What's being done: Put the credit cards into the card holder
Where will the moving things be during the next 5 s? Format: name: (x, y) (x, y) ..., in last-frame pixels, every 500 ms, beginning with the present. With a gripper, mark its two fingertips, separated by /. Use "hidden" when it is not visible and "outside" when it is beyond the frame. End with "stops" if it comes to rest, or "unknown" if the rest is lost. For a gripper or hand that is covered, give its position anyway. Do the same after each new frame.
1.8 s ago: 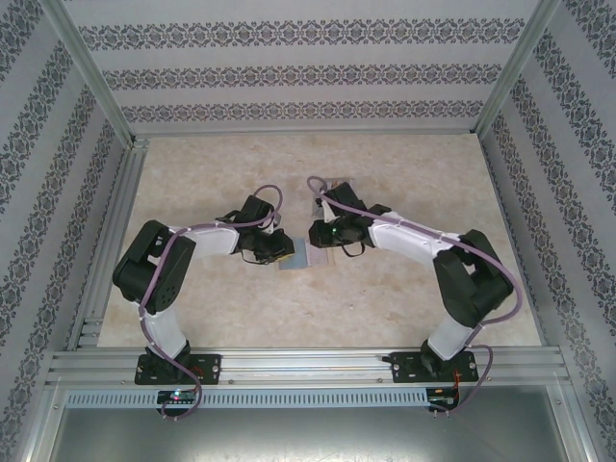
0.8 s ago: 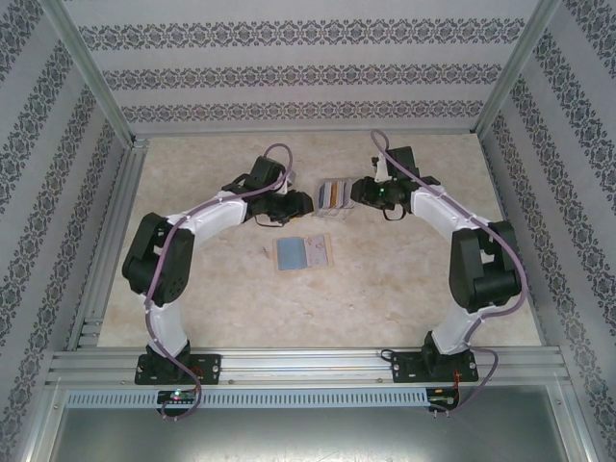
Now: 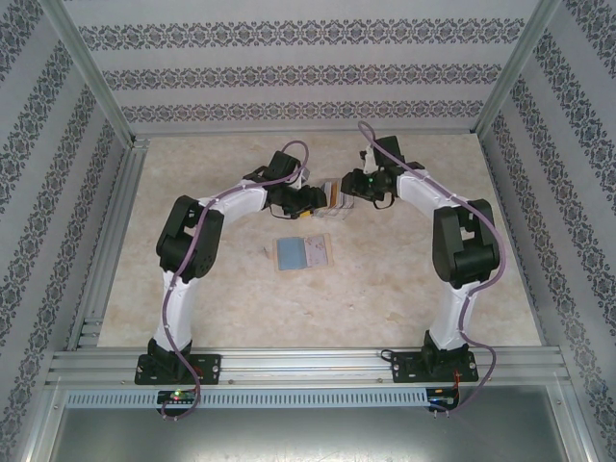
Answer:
black credit card: (348, 192) (348, 192) (350, 191) (351, 191) (353, 189) (357, 188) (356, 191) (346, 208) (324, 237) (312, 250) (310, 251)
robot's left gripper: (312, 212)/(325, 206) (314, 213)/(326, 208) (315, 214)/(327, 208) (316, 214)/(328, 208) (316, 214)/(329, 208) (313, 207)/(326, 202) (300, 218)/(313, 214) (280, 230)/(294, 226) (264, 247)/(277, 243) (265, 254)/(278, 250) (266, 255)/(279, 250)
robot's right gripper: (343, 189)/(353, 192) (339, 189)/(349, 192) (341, 187)/(350, 190) (347, 188)/(350, 189) (353, 188)/(355, 189) (362, 185)/(363, 186) (362, 191)/(363, 191) (353, 204)/(354, 205) (327, 237)/(328, 237) (318, 249)/(319, 249) (317, 249)/(318, 249)

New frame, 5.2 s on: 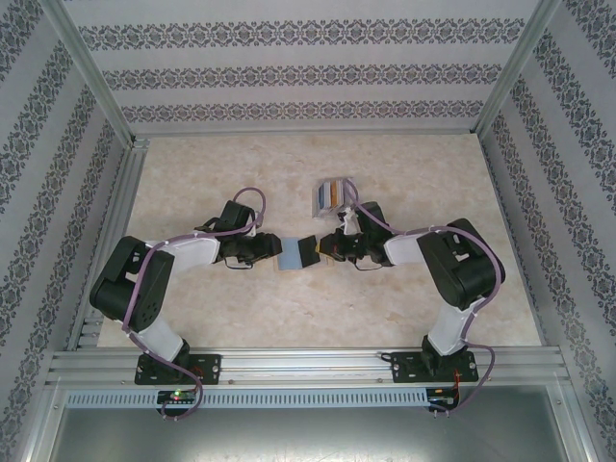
black credit card: (309, 251) (304, 251) (301, 252) (299, 253) (298, 253) (296, 254) (294, 254) (292, 253) (292, 253) (294, 251) (295, 249)
robot's left gripper: (268, 255)/(280, 250) (268, 255)/(281, 251) (269, 255)/(281, 251) (269, 255)/(281, 251) (269, 255)/(281, 251) (269, 255)/(281, 251) (269, 255)/(281, 251) (266, 246)/(279, 241) (255, 256)/(273, 251) (271, 254)/(271, 253) (274, 244)/(275, 244)
robot's right gripper: (316, 249)/(317, 250) (311, 249)/(313, 250) (306, 252)/(307, 253) (311, 248)/(315, 249) (306, 252)/(308, 252) (301, 254)/(303, 254) (295, 254)/(298, 254) (299, 247)/(301, 247) (302, 251)/(305, 251) (301, 252)/(306, 252) (291, 250)/(303, 251)

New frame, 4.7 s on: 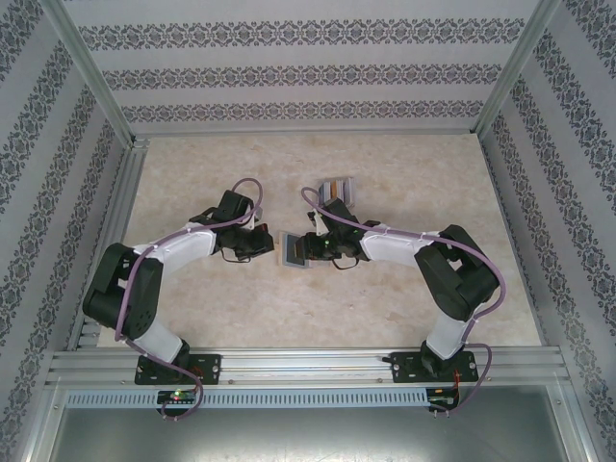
robot's right gripper: (298, 252)/(307, 253) (289, 251)/(301, 252) (286, 251)/(300, 253) (290, 248)/(301, 250) (291, 249)/(303, 251) (285, 249)/(298, 252) (286, 246)/(302, 251) (280, 245)/(297, 250) (281, 246)/(294, 250) (284, 247)/(295, 251) (288, 246)/(296, 250)

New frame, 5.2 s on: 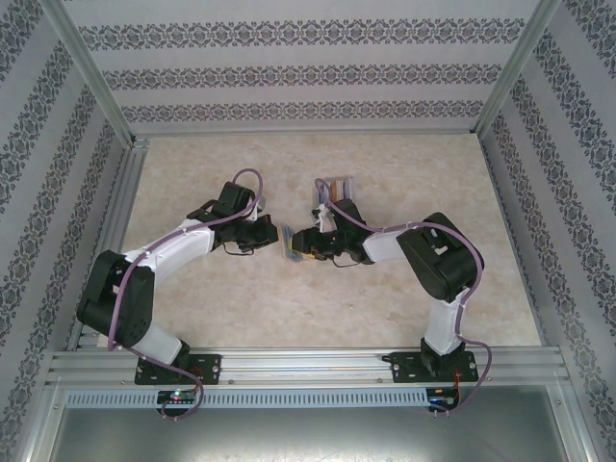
robot's left gripper: (277, 239)/(278, 239) (277, 238)/(277, 238) (277, 238)/(277, 238) (276, 238)/(277, 238) (274, 239)/(275, 239) (259, 247)/(272, 243) (259, 231)/(275, 227) (283, 209)/(297, 204) (303, 202)/(316, 196) (314, 204)/(326, 198) (314, 205)/(327, 199)
robot's right gripper: (290, 246)/(298, 250) (292, 244)/(301, 250) (293, 243)/(302, 249) (298, 242)/(308, 249) (305, 242)/(316, 248) (319, 236)/(330, 242) (341, 228)/(355, 233) (356, 191)/(372, 196) (348, 189)/(362, 195) (337, 187)/(351, 193) (337, 188)/(351, 194)

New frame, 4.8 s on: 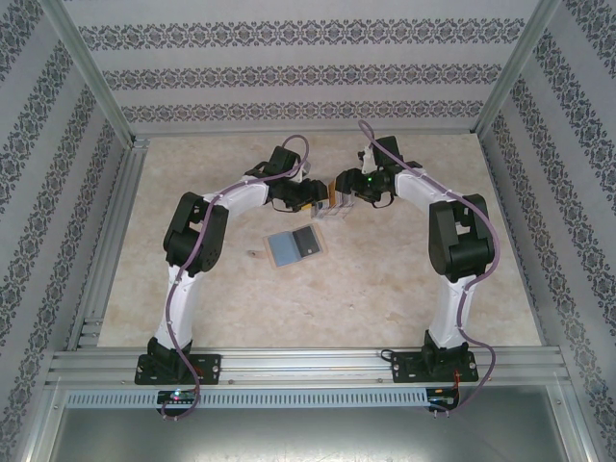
white credit card with black stripe: (346, 193) (347, 193) (348, 192) (348, 192) (348, 192) (349, 191) (350, 190) (351, 189) (355, 187) (359, 186) (352, 209)
robot's left gripper: (314, 204)/(327, 199) (315, 205)/(327, 199) (317, 206)/(330, 201) (318, 207)/(331, 202) (318, 207)/(331, 202) (319, 207)/(331, 202) (319, 207)/(331, 202) (319, 207)/(331, 202) (320, 206)/(332, 201) (320, 193)/(333, 188) (300, 221)/(311, 215)
robot's right gripper: (337, 188)/(351, 194) (338, 188)/(353, 193) (336, 184)/(351, 190) (338, 186)/(352, 191) (341, 187)/(351, 190) (347, 188)/(352, 190) (350, 188)/(351, 189) (352, 185)/(352, 186) (359, 183)/(360, 183) (367, 183)/(367, 184) (363, 204)/(364, 204)

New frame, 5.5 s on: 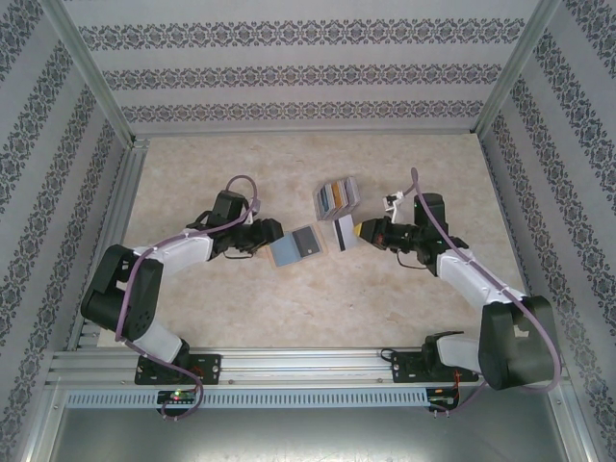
white credit card with black stripe: (345, 233) (322, 244) (310, 241) (304, 242) (301, 244) (298, 245) (293, 247) (287, 248) stops
robot's left gripper: (271, 241)/(283, 234) (262, 245)/(275, 239) (259, 249)/(272, 243) (259, 251)/(272, 246) stops
robot's right gripper: (354, 231)/(355, 231) (328, 246)/(328, 246) (320, 238)/(320, 238) (311, 238)/(311, 238) (309, 241)/(310, 241) (306, 242)/(307, 242) (300, 241)/(301, 242) (293, 247)/(295, 247) (287, 248)/(296, 248) (298, 239)/(309, 240) (291, 248)/(301, 248)

